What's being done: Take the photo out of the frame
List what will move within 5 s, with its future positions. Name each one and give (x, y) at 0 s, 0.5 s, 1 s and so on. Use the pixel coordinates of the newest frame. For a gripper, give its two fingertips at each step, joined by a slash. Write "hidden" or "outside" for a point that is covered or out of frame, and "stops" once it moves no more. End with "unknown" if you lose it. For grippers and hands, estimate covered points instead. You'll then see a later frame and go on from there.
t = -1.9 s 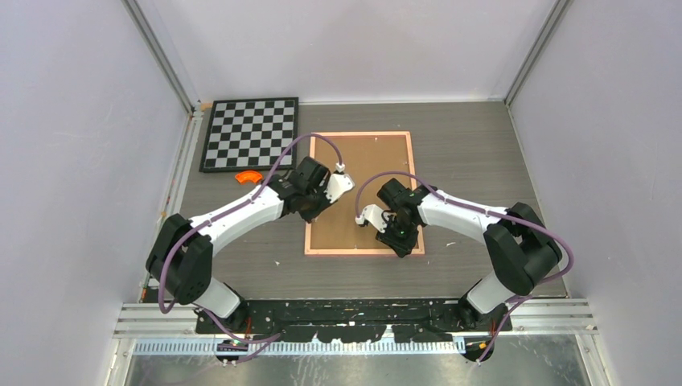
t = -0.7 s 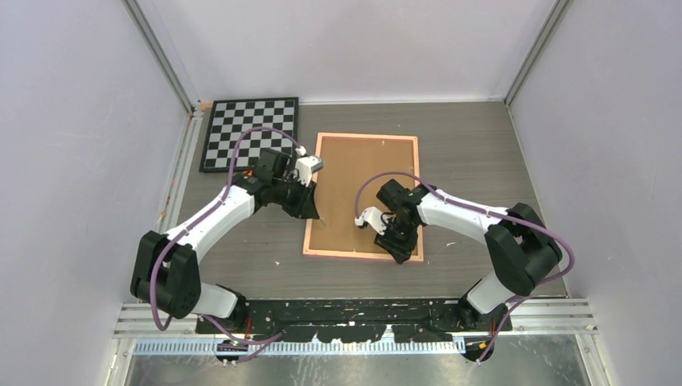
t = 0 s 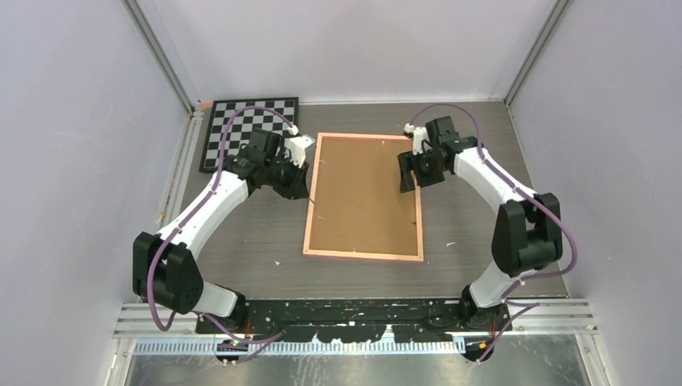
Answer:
thin screwdriver: (305, 195) (304, 195) (303, 195) (299, 185) (300, 171) hidden hidden hidden hidden hidden hidden
robot's left gripper: (304, 192)/(307, 194) (302, 192)/(305, 194) (301, 193)/(304, 195) (298, 185)/(301, 188) (303, 166)/(306, 168) (304, 167)/(307, 169) (305, 163)/(308, 165) (306, 164)/(309, 167) (306, 165)/(309, 167) (308, 165)/(310, 168) (312, 161)/(315, 164)
robot's right gripper: (401, 191)/(419, 186) (407, 194)/(423, 194) (410, 197)/(414, 197) (404, 201)/(408, 200) stops

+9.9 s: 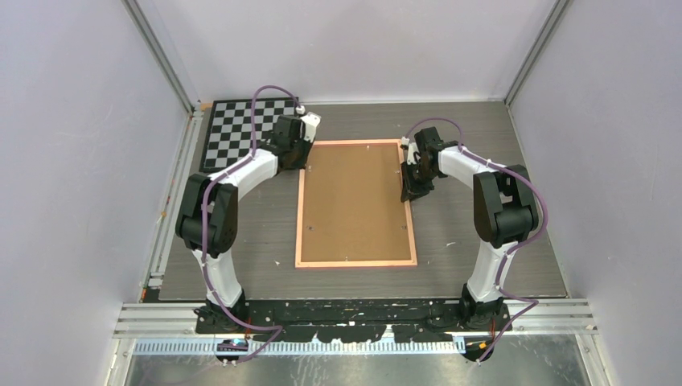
wooden picture frame with brown backing: (354, 202) (354, 202) (354, 202) (354, 202) (362, 201) (383, 191) (393, 186) (393, 186) (393, 186) (389, 196) (386, 210)
thin screwdriver: hidden hidden hidden hidden (314, 182) (305, 178) (285, 171) (270, 170) (272, 171) stops
robot's left gripper: (303, 159)/(306, 161) (306, 162)/(310, 163) (307, 163)/(310, 165) (309, 167)/(312, 169) (314, 179)/(317, 181) (307, 177)/(310, 179) (282, 168)/(286, 169) (267, 168)/(271, 168) stops
robot's right gripper: (403, 201)/(407, 201) (403, 201)/(407, 201) (403, 201)/(407, 201) (403, 201)/(407, 201) (408, 199)/(412, 199) (431, 162)/(446, 160) (366, 168)/(381, 163) (333, 198)/(345, 190) (340, 195)/(344, 192) (352, 220)/(353, 217) (365, 261)/(365, 258)

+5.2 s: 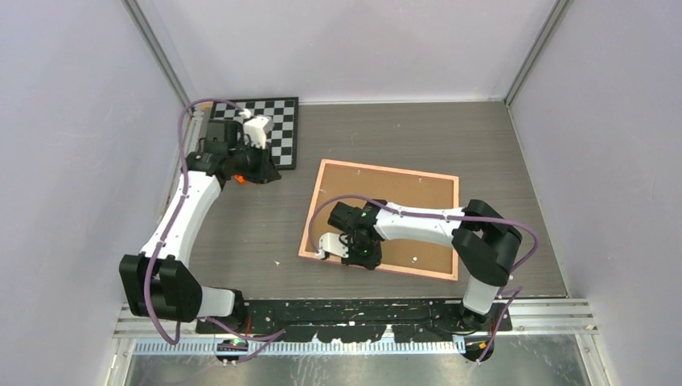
thin screwdriver: (277, 177) (300, 189) (312, 191) (315, 190) (316, 188) (317, 187) (320, 187) (325, 187) (311, 171) (302, 169) (305, 173)
robot's left gripper: (275, 175)/(279, 176) (301, 185)/(304, 188) (312, 190)/(315, 192) (314, 187)/(317, 190) (315, 184)/(317, 186) (316, 182)/(319, 185) (322, 183)/(325, 185) (328, 185)/(331, 187) (309, 167)/(312, 168) (302, 166)/(305, 167) (302, 170)/(305, 171)
robot's right gripper: (371, 266)/(371, 262) (378, 263)/(377, 254) (374, 265)/(373, 249) (373, 265)/(372, 255) (373, 265)/(373, 260) (373, 265)/(372, 260) (373, 265)/(372, 260) (373, 264)/(373, 259) (388, 214)/(403, 196) (445, 209)/(468, 208) (448, 214)/(456, 214)

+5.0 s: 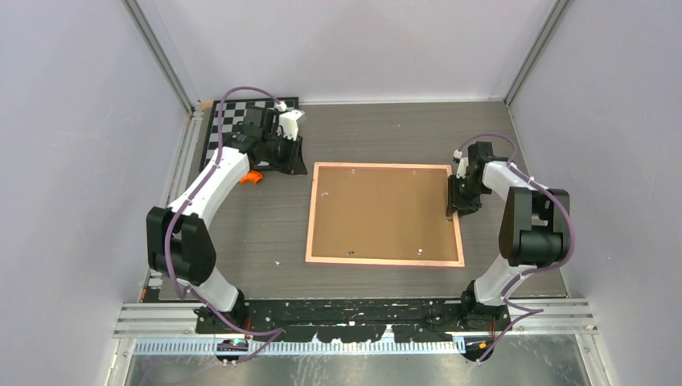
wooden picture frame with brown backing: (384, 213) (383, 197) (386, 188) (388, 183) (388, 184) (388, 185) (376, 194) (383, 198) (391, 198) stops
thin screwdriver: (305, 173) (306, 174) (300, 170) (279, 168) (248, 169) (245, 170) (249, 173) (268, 181) (291, 187) (301, 184) (302, 183)
robot's left gripper: (302, 170)/(305, 171) (303, 171)/(306, 172) (303, 172)/(306, 173) (280, 164)/(284, 164) (247, 170)/(250, 169) (241, 169)/(244, 169) (246, 171)/(249, 170) (263, 177)/(266, 178) (293, 188)/(296, 190) (300, 181)/(302, 183) (301, 179)/(304, 181)
robot's right gripper: (448, 214)/(457, 215) (447, 185)/(448, 185) (433, 145)/(447, 139) (352, 176)/(365, 164) (329, 213)/(341, 202) (327, 217)/(332, 211) (331, 246)/(332, 239) (366, 260)/(366, 252) (380, 232)/(387, 210) (421, 188)/(453, 179) (437, 204)/(459, 206)

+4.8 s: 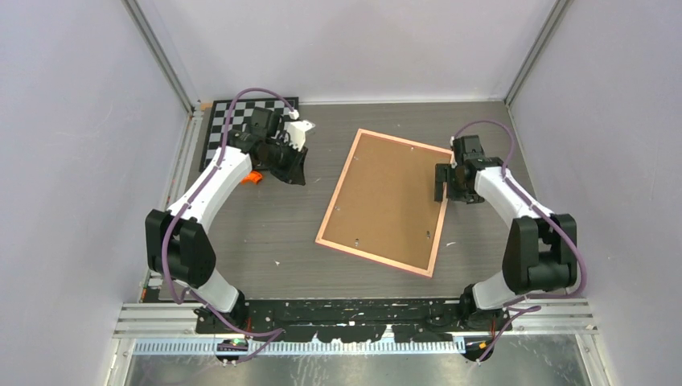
wooden picture frame with brown backing: (391, 198) (389, 198) (366, 195) (358, 192) stops
thin screwdriver: (302, 182) (302, 185) (303, 196) (302, 206) (298, 205) (298, 204) (298, 205) (301, 208) (305, 210) (312, 204) (313, 182)
robot's left gripper: (301, 179)/(304, 181) (301, 182)/(303, 184) (301, 191)/(304, 193) (303, 203)/(305, 206) (303, 201)/(305, 204) (304, 199)/(306, 202) (305, 201)/(307, 205) (306, 203)/(308, 207) (309, 206)/(311, 209) (316, 206)/(318, 209) (310, 160)/(313, 163)
robot's right gripper: (439, 201)/(466, 202) (432, 207)/(445, 209) (412, 199)/(421, 198) (406, 193)/(412, 192) stops

